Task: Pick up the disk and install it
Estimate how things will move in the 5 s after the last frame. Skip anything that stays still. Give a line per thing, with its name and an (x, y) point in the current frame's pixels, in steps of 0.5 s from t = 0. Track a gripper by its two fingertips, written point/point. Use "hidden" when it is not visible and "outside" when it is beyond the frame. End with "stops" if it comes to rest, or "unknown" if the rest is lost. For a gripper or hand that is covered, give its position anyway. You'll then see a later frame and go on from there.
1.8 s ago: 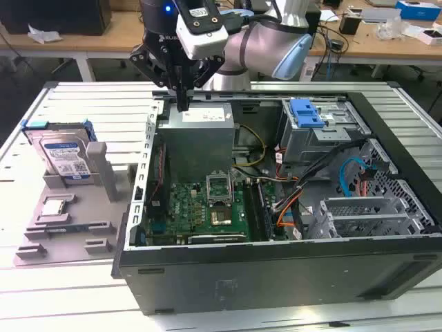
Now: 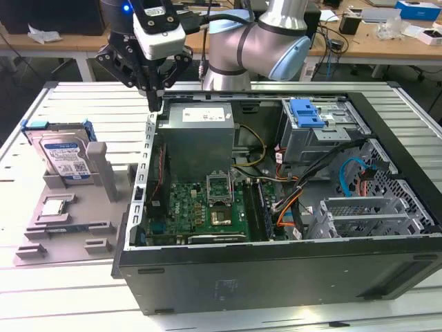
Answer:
black robot gripper: (153, 111)/(158, 110) (148, 111)/(154, 110) (142, 111)/(147, 111) (135, 111)/(140, 111) (130, 111)/(136, 111) (126, 111)/(131, 111) (124, 112)/(129, 111) (122, 112)/(127, 111) (120, 112)/(125, 111) stops

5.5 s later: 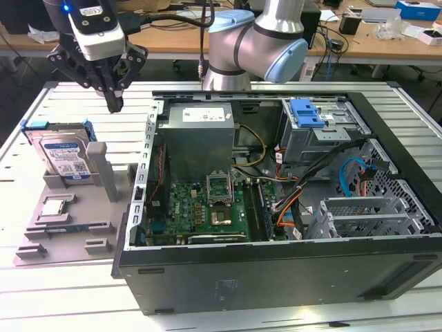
black robot gripper: (113, 112)/(118, 111) (108, 112)/(113, 111) (103, 113)/(109, 111) (98, 113)/(104, 112) (93, 113)/(99, 112) (88, 113)/(94, 112) (85, 113)/(90, 112) (82, 113)/(87, 112) (78, 113)/(83, 112) (74, 113)/(80, 112) (71, 113)/(77, 112)

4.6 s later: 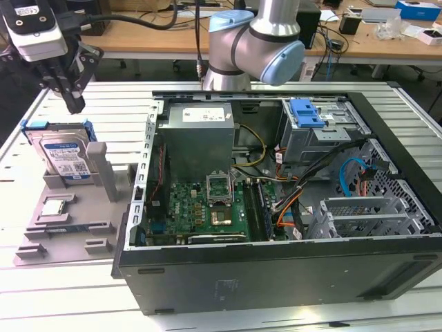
black robot gripper: (73, 113)/(79, 112) (71, 113)/(77, 112) (68, 113)/(73, 112) (63, 113)/(68, 113) (59, 113)/(65, 113) (56, 113)/(62, 113) (53, 113)/(59, 113) (48, 113)/(54, 113) (44, 114)/(49, 113) (39, 114)/(45, 113) (34, 114)/(40, 113)

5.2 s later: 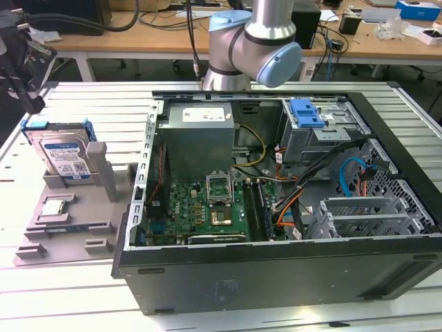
black robot gripper: (32, 114)/(38, 113) (26, 114)/(32, 113) (20, 114)/(25, 113) (13, 115)/(19, 113) (7, 115)/(12, 113) stops

